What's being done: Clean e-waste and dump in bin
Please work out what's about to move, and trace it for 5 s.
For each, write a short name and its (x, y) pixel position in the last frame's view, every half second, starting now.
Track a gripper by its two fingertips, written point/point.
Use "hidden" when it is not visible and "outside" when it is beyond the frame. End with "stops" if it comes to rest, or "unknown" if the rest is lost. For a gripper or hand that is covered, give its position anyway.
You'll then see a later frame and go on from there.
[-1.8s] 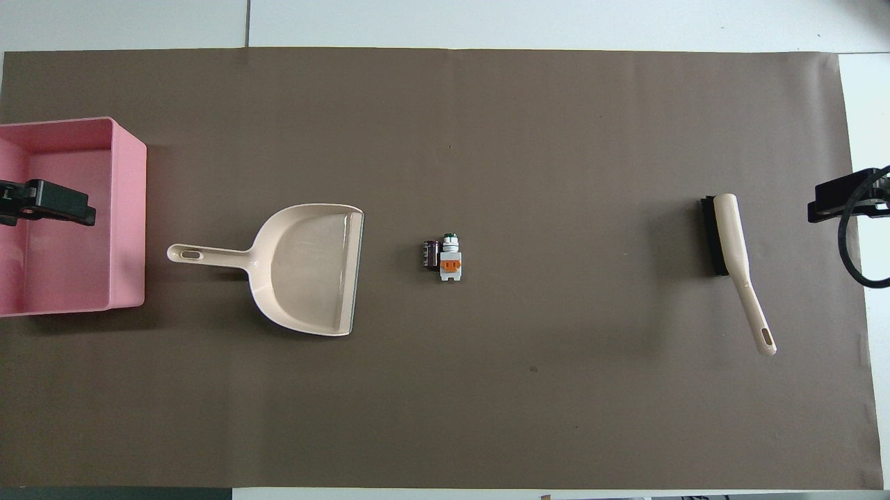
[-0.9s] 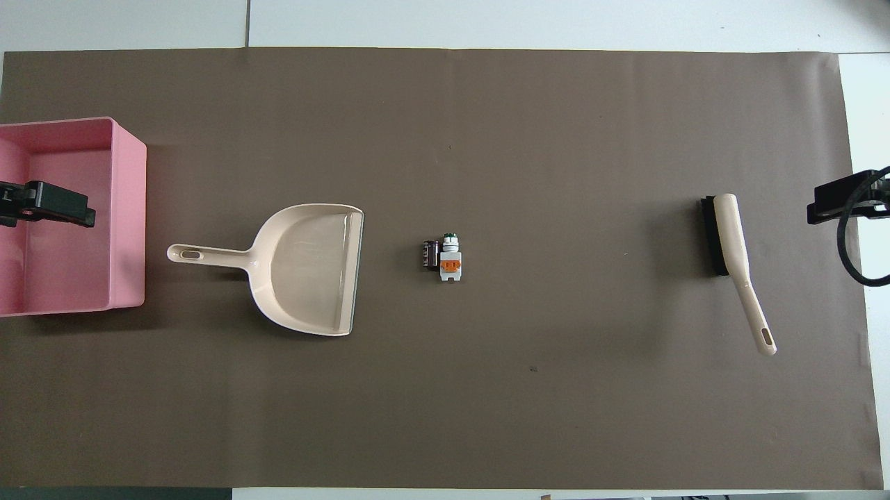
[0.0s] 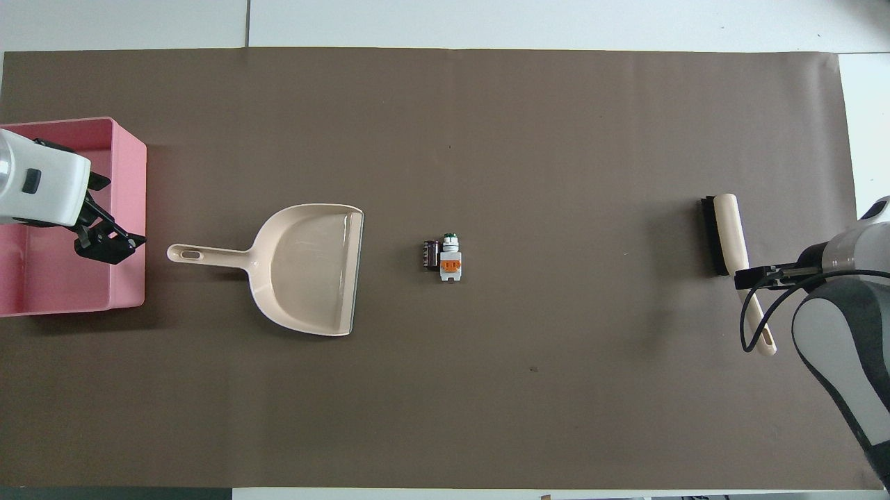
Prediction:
beige dustpan: (292, 268) (292, 268) (292, 268) (292, 268) (292, 267) (291, 262) (297, 259) (313, 262) (326, 255) stops
beige hand brush with black bristles: (737, 267) (737, 267) (737, 267) (738, 266) (722, 252) (667, 238) (589, 258) (531, 287) (487, 291) (425, 300) (371, 316)
dark cylindrical capacitor: (431, 254) (431, 254) (431, 254) (431, 254) (431, 254) (431, 254) (431, 254) (431, 254) (421, 254) (383, 250) (320, 243)
grey push-button switch with orange and green parts: (451, 258) (451, 258) (451, 258) (451, 258) (451, 258) (451, 258) (451, 258) (451, 258) (443, 258) (404, 264) (345, 281)
robot's left gripper: (131, 239)/(98, 184) (183, 255)/(175, 198) (205, 268)/(208, 215) (218, 276)/(221, 226) (224, 277)/(226, 233) (231, 263)/(232, 246) (222, 262)/(223, 244) (251, 265)/(252, 247) (267, 263)/(266, 246) stops
robot's right gripper: (796, 278)/(740, 280) (785, 301)/(733, 305) (778, 302)/(732, 305) (761, 305)/(739, 306) (755, 296)/(741, 297) (680, 276)/(664, 276) (589, 305)/(574, 305) (548, 325)/(533, 326) (506, 331)/(492, 333) (442, 332)/(428, 333) (377, 354)/(362, 355)

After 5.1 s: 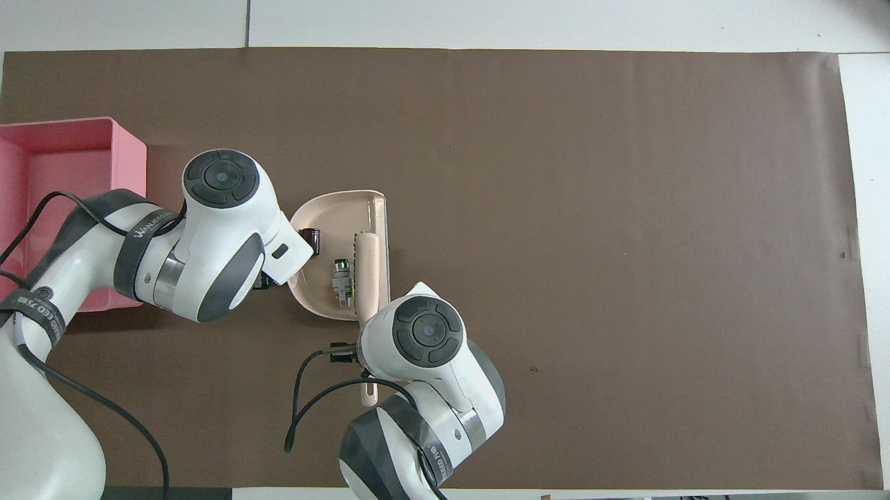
beige dustpan: (325, 256) (314, 253) (283, 249) (176, 238) (36, 221) (0, 217) (5, 217) (3, 219) (5, 219) (145, 236) (257, 252)
beige hand brush with black bristles: (367, 315) (371, 317) (445, 301) (583, 247) (721, 219) (726, 247) (737, 258) (745, 265) stops
dark cylindrical capacitor: (311, 242) (355, 242) (319, 238) (223, 225) (56, 211) hidden hidden hidden hidden hidden hidden
grey push-button switch with orange and green parts: (342, 282) (331, 279) (303, 278) (198, 270) (57, 259) (9, 254) (65, 249) (95, 252) (97, 257) hidden hidden
robot's left gripper: (262, 264)/(261, 247) (251, 258)/(252, 241) (220, 251)/(222, 233) (95, 243)/(97, 223) outside outside outside outside outside (61, 230)/(66, 209) (197, 252)/(201, 234)
robot's right gripper: (375, 353)/(360, 354) (376, 353)/(361, 354) (454, 346)/(437, 348) (601, 286)/(584, 286) (734, 264)/(717, 263) (742, 289)/(727, 290) (759, 303)/(744, 303) (763, 304)/(748, 304) (765, 307)/(746, 307) (799, 287)/(742, 292) (805, 263)/(743, 269)

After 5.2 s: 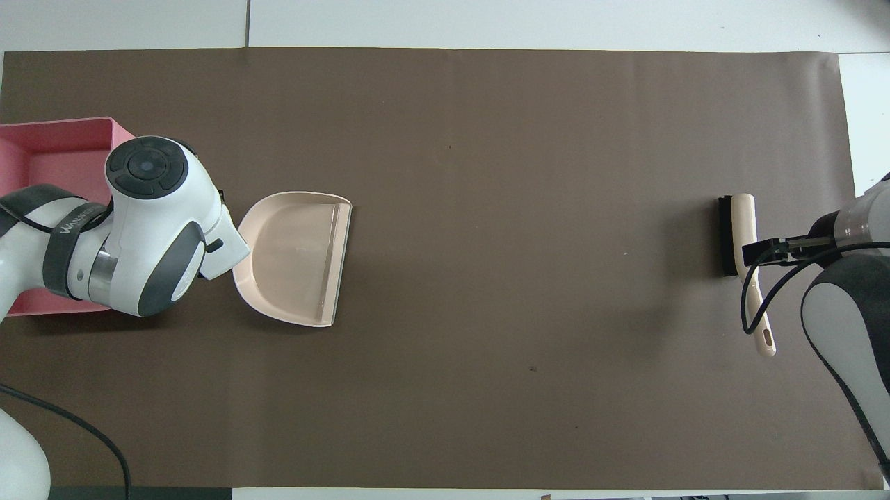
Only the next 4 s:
beige dustpan: (278, 256) (296, 258) stops
robot's left gripper: (211, 250)/(214, 233) (230, 254)/(234, 237) (205, 269)/(199, 217) (151, 269)/(116, 223) (139, 257)/(80, 242) (68, 214)/outside (84, 205)/(8, 213) (74, 209)/outside (76, 210)/outside
robot's right gripper: (817, 253)/(751, 257) outside/(826, 226) outside/(832, 209) outside/(828, 227) outside/(812, 243) outside/(818, 226) outside/(810, 221) (885, 233)/(803, 227) (885, 233)/(802, 227)

